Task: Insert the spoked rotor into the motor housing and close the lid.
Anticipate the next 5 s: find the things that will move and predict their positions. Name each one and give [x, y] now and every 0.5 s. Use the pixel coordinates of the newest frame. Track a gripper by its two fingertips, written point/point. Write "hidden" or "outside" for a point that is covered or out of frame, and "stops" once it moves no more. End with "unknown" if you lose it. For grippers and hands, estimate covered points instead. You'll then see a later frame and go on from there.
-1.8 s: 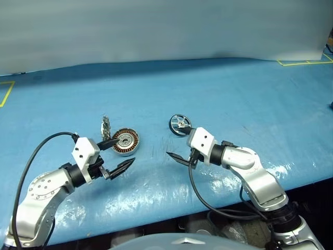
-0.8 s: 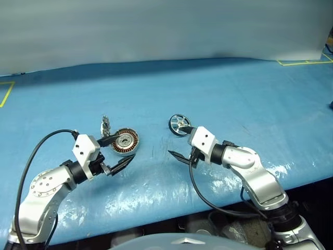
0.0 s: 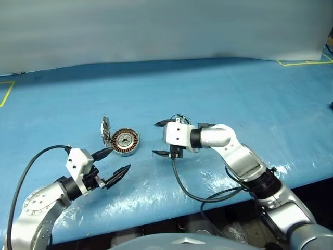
motor housing with lid: [122, 140] [122, 140] [121, 140] [134, 138] [147, 136] [158, 137] [153, 144] [150, 148] [150, 147] [152, 146] [153, 146]
left gripper: [114, 148]/[131, 165] [96, 155]/[116, 166] [95, 158]/[116, 167] [103, 155]/[122, 165] [110, 153]/[128, 164] [118, 148]/[135, 160] [119, 150]/[136, 162] [121, 151]/[138, 163] [124, 150]/[141, 163] stops
right gripper: [154, 125]/[152, 151] [126, 133]/[132, 158] [125, 136]/[132, 156] [137, 136]/[142, 153] [149, 136]/[152, 151] [159, 139]/[161, 152] [157, 145]/[151, 159] [155, 147]/[145, 161] [157, 144]/[152, 160] [153, 146]/[159, 161] [154, 146]/[160, 160]

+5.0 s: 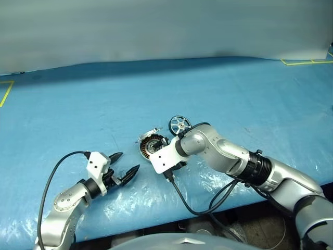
small metal ring: hidden hidden hidden hidden hidden [196, 151] [194, 147] [193, 144] [183, 137] [169, 142] [155, 146]
left gripper: [123, 153]/[140, 165] [125, 152]/[142, 164] [127, 151]/[143, 164] [131, 148]/[147, 163] [137, 145]/[152, 162] [148, 142]/[161, 162] [149, 146]/[161, 168] [149, 151]/[161, 173] [146, 151]/[158, 173] [142, 147]/[155, 168] [138, 143]/[152, 164]
right gripper: [154, 146]/[160, 160] [156, 147]/[159, 161] [157, 147]/[158, 161] [170, 145]/[166, 159] [187, 141]/[177, 156] [201, 142]/[187, 156] [198, 140]/[187, 151] [194, 139]/[188, 146] [184, 134]/[179, 139] [169, 139]/[165, 144] [155, 145]/[151, 148]

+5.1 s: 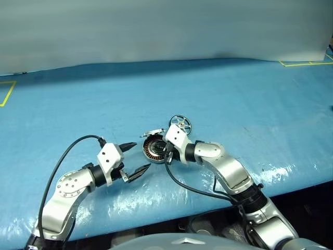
right gripper: [156, 144]/[153, 148] [157, 143]/[154, 148] [157, 143]/[155, 147] [159, 140]/[155, 146] [159, 142]/[155, 147] [158, 143]/[155, 147] [160, 140]/[154, 149] [156, 137]/[150, 147] [156, 140]/[153, 144] [156, 143]/[154, 146] [159, 144]/[157, 148]

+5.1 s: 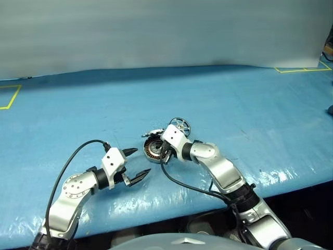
spoked rotor: [180, 128] [180, 127] [180, 126] [181, 127] [181, 127] [180, 127] [181, 129] [182, 134] [187, 146] [180, 152] [167, 148]
right gripper: [160, 144]/[157, 148] [157, 139]/[154, 142] [153, 133]/[150, 136] [195, 127]/[191, 131] [190, 117]/[183, 131] [183, 123]/[180, 133] [182, 127]/[181, 133] [183, 132]/[181, 137] [189, 144]/[186, 150] [183, 149]/[178, 156] [171, 144]/[167, 151]

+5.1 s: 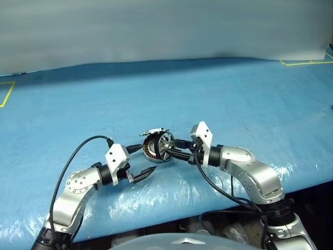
spoked rotor: [164, 146] [163, 143] [163, 145] [158, 148] [156, 147] [155, 147] [154, 147] [155, 149] [156, 149] [154, 154] [153, 155]
left gripper: [144, 145]/[157, 166] [143, 147]/[156, 167] [144, 148]/[157, 168] [139, 147]/[152, 167] [131, 146]/[145, 165] [129, 146]/[144, 163] [135, 146]/[149, 164] [137, 145]/[152, 163] [139, 144]/[153, 162] [139, 144]/[153, 164] [136, 148]/[149, 168]
right gripper: [168, 143]/[165, 150] [166, 139]/[163, 146] [167, 142]/[163, 150] [162, 142]/[158, 151] [159, 140]/[154, 150] [157, 139]/[152, 150] [156, 142]/[152, 151] [158, 144]/[154, 149] [159, 141]/[157, 144] [157, 140]/[155, 143] [157, 144]/[156, 154]

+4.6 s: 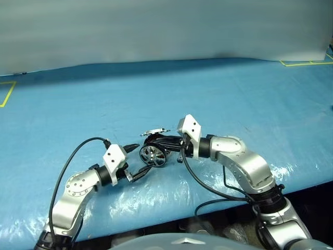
spoked rotor: [153, 155] [153, 155] [153, 155] [153, 155] [156, 152] [158, 149] [160, 149] stops
left gripper: [140, 144]/[154, 164] [134, 149]/[148, 169] [134, 152]/[146, 173] [140, 153]/[151, 174] [143, 151]/[155, 173] [144, 149]/[156, 170] [144, 147]/[156, 167] [141, 147]/[153, 166] [139, 146]/[151, 165] [142, 146]/[154, 166] [145, 146]/[157, 166]
right gripper: [154, 139]/[152, 142] [158, 145]/[157, 157] [158, 149]/[160, 167] [151, 152]/[160, 169] [158, 149]/[164, 164] [164, 146]/[169, 158] [169, 140]/[172, 152] [169, 142]/[166, 154] [168, 144]/[160, 156] [168, 143]/[157, 165] [167, 139]/[159, 163]

